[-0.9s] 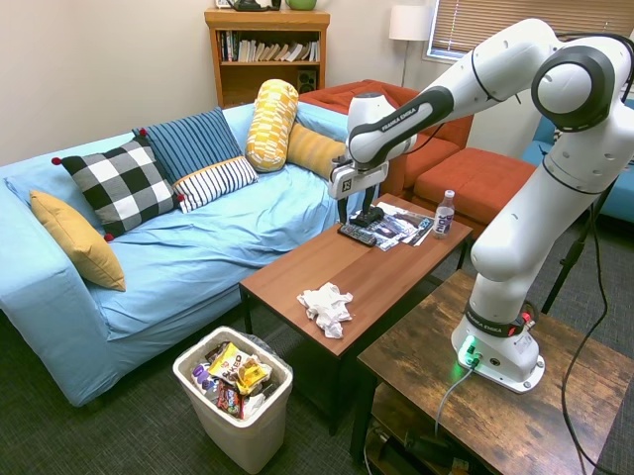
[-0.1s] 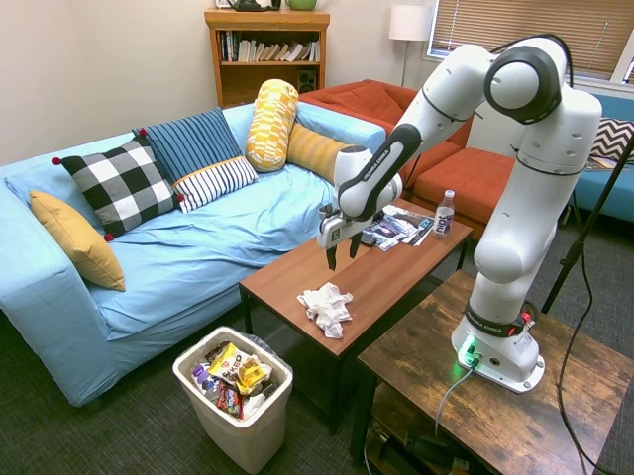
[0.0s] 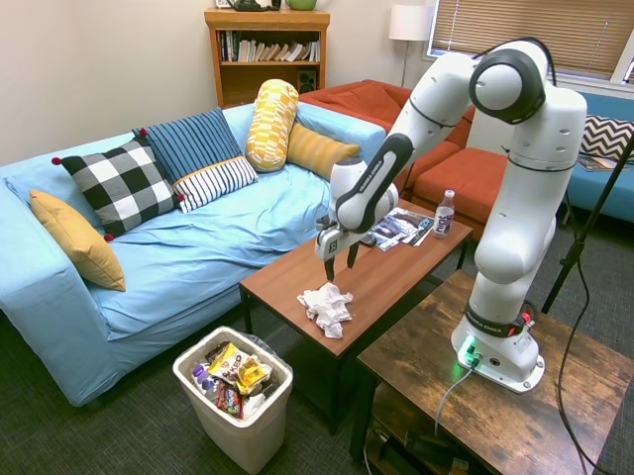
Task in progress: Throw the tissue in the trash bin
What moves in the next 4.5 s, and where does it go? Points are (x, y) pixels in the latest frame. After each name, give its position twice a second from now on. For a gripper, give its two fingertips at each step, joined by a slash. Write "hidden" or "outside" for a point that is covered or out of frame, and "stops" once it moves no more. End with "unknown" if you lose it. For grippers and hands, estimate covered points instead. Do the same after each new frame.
crumpled white tissue: (326, 309) (326, 309) (326, 309) (328, 309) (330, 307) (326, 301) (288, 318) (256, 346) (246, 361) (247, 366)
robot gripper with black fingers: (331, 281)/(350, 267) (323, 311)/(341, 294) (316, 318)/(334, 302) (320, 316)/(334, 304) (324, 309)/(333, 302) (322, 298)/(328, 294) (280, 314)/(287, 308) (247, 340)/(253, 334) (234, 352)/(244, 343) (232, 355)/(246, 342)

